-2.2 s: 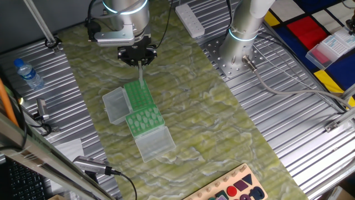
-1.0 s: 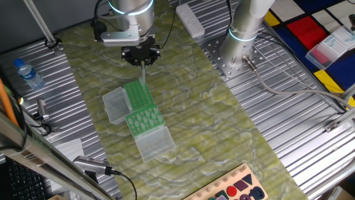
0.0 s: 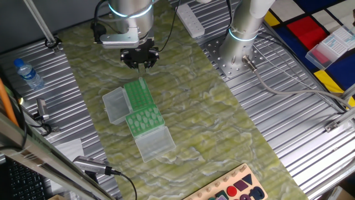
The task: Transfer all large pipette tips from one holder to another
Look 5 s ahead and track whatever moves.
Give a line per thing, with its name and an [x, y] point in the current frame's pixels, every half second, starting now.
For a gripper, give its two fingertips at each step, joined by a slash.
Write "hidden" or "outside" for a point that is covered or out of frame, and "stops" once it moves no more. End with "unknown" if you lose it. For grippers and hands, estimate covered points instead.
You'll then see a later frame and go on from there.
gripper: [145, 70]/[140, 70] [147, 83]/[141, 82] [142, 93]/[137, 91] [135, 94]/[134, 94] [135, 94]/[135, 94] [134, 95]/[134, 95] [122, 112]/[119, 108] [126, 118]/[124, 114] [127, 121]/[124, 117] [128, 124]/[126, 120] [129, 124]/[127, 120]

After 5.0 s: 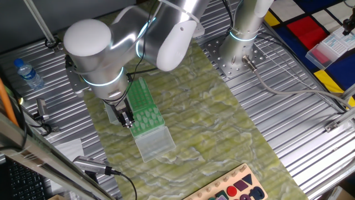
large clear pipette tip: [136, 126] [136, 126] [134, 124] [133, 116] [131, 108] [130, 98] [132, 84] [138, 79] [140, 81] stops
gripper: [129, 124]/[127, 120] [130, 124]/[128, 120] [129, 122]/[128, 120] [129, 110]/[128, 109] [126, 101]/[125, 99] [123, 88]/[121, 87] [126, 76]/[124, 75] [135, 70]/[133, 69] [134, 71]/[132, 70] stops

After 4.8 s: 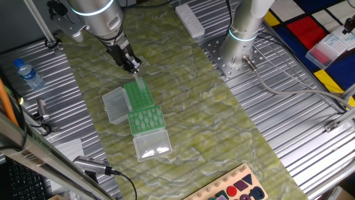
gripper: [134, 73]/[132, 72] [135, 73]/[133, 72] [136, 72]/[134, 70] [137, 72]/[135, 71] [139, 76]/[137, 75] [139, 77]/[137, 76] [140, 79]/[137, 77] [140, 92]/[133, 86] [130, 108]/[126, 104] [128, 119]/[125, 116] [131, 123]/[129, 119]

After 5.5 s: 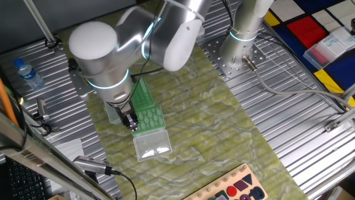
large clear pipette tip: [139, 125] [139, 125] [139, 125] [139, 124] [139, 122] [136, 120] [133, 116] [128, 108] [128, 98] [131, 88] [135, 86]
gripper: [133, 127]/[131, 121] [135, 127]/[133, 121] [137, 126]/[135, 121] [137, 123]/[135, 121] [136, 121]/[135, 119] [133, 115]/[132, 113] [127, 111]/[125, 109] [122, 103]/[121, 101] [120, 93]/[118, 91] [124, 82]/[122, 81] [128, 80]/[126, 79]

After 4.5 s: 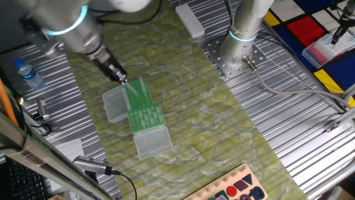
large clear pipette tip: [131, 88] [135, 86] [136, 87] [138, 87] [140, 88] [141, 89] [142, 90] [143, 91] stops
gripper: [124, 82]/[122, 81] [128, 80]/[126, 79] [131, 79]/[129, 78] [131, 82]/[129, 80] [132, 82]/[131, 81] [134, 82]/[132, 80] [135, 82]/[133, 81] [137, 84]/[134, 81] [135, 97]/[128, 90] stops

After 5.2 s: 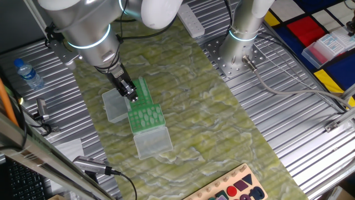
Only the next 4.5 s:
gripper: [134, 99]/[127, 92] [134, 99]/[127, 92] [131, 96]/[127, 91] [130, 106]/[130, 106] [136, 115]/[134, 111] [137, 116]/[135, 112] [138, 117]/[136, 112] [140, 117]/[138, 113] [142, 116]/[140, 112] [141, 113]/[140, 111]

